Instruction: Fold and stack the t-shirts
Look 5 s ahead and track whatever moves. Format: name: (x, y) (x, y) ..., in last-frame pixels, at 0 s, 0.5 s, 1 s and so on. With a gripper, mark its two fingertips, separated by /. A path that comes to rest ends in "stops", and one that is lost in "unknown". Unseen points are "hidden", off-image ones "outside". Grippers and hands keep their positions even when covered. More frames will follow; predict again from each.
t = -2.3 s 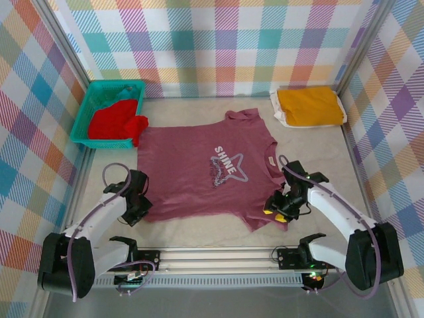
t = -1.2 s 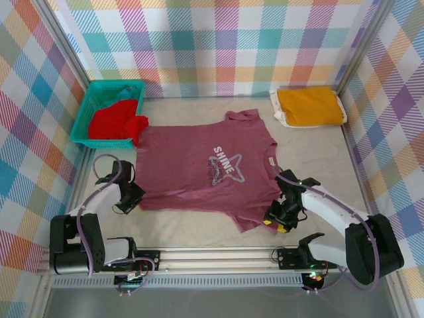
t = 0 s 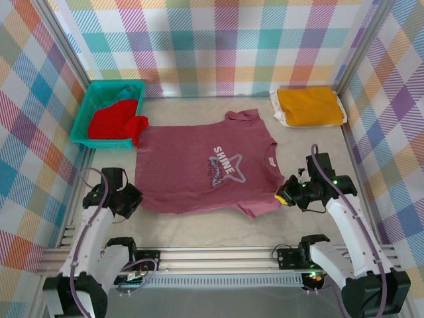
maroon t-shirt with star print: (211, 166) (212, 161) (212, 157) stops
robot's left gripper: (139, 201)/(139, 201) (137, 202)/(137, 202) (136, 186)/(136, 186) (129, 173)/(136, 167) (127, 169)/(136, 162) (143, 182)/(151, 178) (146, 181)/(154, 177) stops
robot's right gripper: (276, 196)/(277, 196) (279, 183)/(280, 183) (275, 165)/(276, 165) (270, 146)/(272, 148) (265, 152)/(270, 156) (251, 177)/(257, 182) (248, 174)/(253, 178) (248, 167)/(248, 167) (248, 173)/(253, 177) (247, 174)/(253, 178) (247, 175)/(248, 176)

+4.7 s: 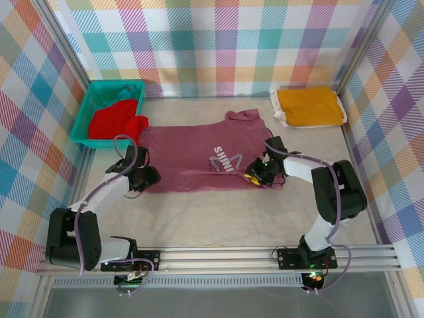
maroon t-shirt with star print: (213, 156) (213, 156) (213, 156) (211, 153) (211, 153) (211, 153) (211, 153) (220, 158) (225, 162) stops
robot's left gripper: (147, 183)/(156, 178) (148, 182)/(157, 177) (146, 179)/(155, 174) (144, 174)/(154, 170) (142, 175)/(152, 170) (144, 174)/(152, 169) (139, 179)/(147, 173) (140, 189)/(149, 183) (150, 173)/(159, 168) (150, 175)/(160, 170) (149, 176)/(159, 171)
robot's right gripper: (246, 175)/(251, 179) (246, 169)/(246, 169) (244, 154)/(244, 154) (235, 143)/(236, 143) (237, 142)/(243, 145) (256, 158)/(261, 161) (260, 161)/(265, 165) (272, 172)/(277, 176) (275, 156)/(280, 161) (273, 155)/(277, 159) (273, 146)/(274, 147)

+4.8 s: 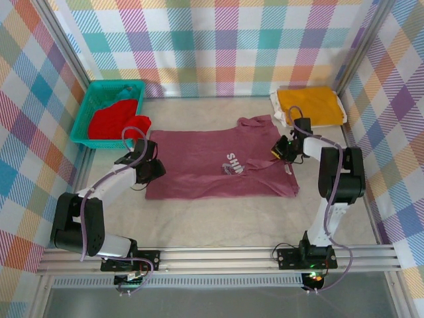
robot's left gripper: (150, 175)/(160, 170) (149, 176)/(159, 171) (158, 174)/(169, 170) (160, 174)/(171, 171) (158, 174)/(169, 171) (160, 172)/(171, 169) (161, 173)/(172, 169) (159, 175)/(170, 172) (158, 175)/(169, 171) (161, 174)/(172, 171) (156, 167)/(168, 163)
robot's right gripper: (273, 151)/(275, 152) (273, 143)/(275, 145) (266, 158)/(269, 161) (253, 159)/(257, 162) (251, 142)/(252, 144) (251, 159)/(256, 163) (247, 159)/(252, 165) (249, 144)/(254, 148) (242, 136)/(246, 140) (253, 133)/(258, 137) (266, 158)/(271, 162)

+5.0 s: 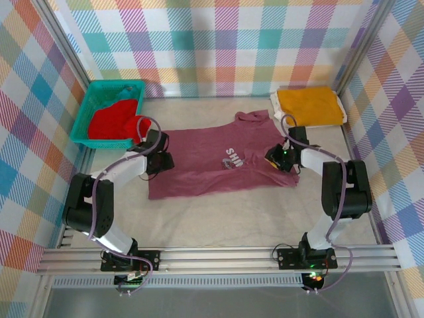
robot's left gripper: (155, 167)/(168, 164) (152, 175)/(163, 172) (156, 174)/(156, 174) (147, 173)/(153, 172) (154, 175)/(154, 175) (150, 175)/(150, 175) (137, 177)/(142, 175) (158, 170)/(165, 169) (161, 173)/(168, 171) stops
robot's right gripper: (267, 158)/(271, 162) (269, 159)/(274, 163) (269, 159)/(274, 163) (271, 159)/(275, 164) (271, 160)/(275, 164) (272, 160)/(275, 165) (275, 160)/(278, 164) (272, 152)/(276, 156) (257, 148)/(260, 152) (253, 139)/(256, 143) (265, 146)/(270, 151)

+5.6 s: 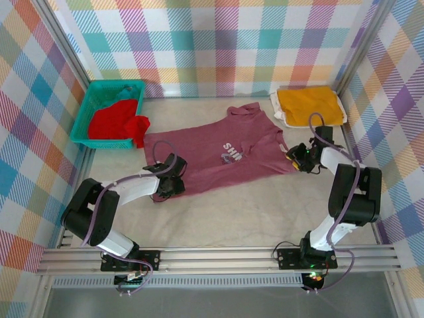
maroon t-shirt with star print: (221, 153) (221, 154) (222, 161) (226, 172) stops
robot's left gripper: (170, 191)/(178, 188) (169, 191)/(176, 188) (172, 193)/(179, 190) (164, 203)/(173, 201) (151, 142)/(163, 137) (151, 147)/(163, 143) (147, 143)/(159, 140) (155, 141)/(155, 141) (155, 138)/(155, 138) (158, 140)/(158, 140) (158, 140)/(159, 140)
robot's right gripper: (287, 156)/(293, 163) (269, 151)/(273, 154) (270, 184)/(275, 189) (290, 188)/(294, 194) (277, 124)/(282, 130) (268, 119)/(272, 125) (267, 126)/(272, 131) (268, 124)/(272, 129) (266, 126)/(271, 132) (264, 123)/(269, 130) (262, 126)/(264, 129)

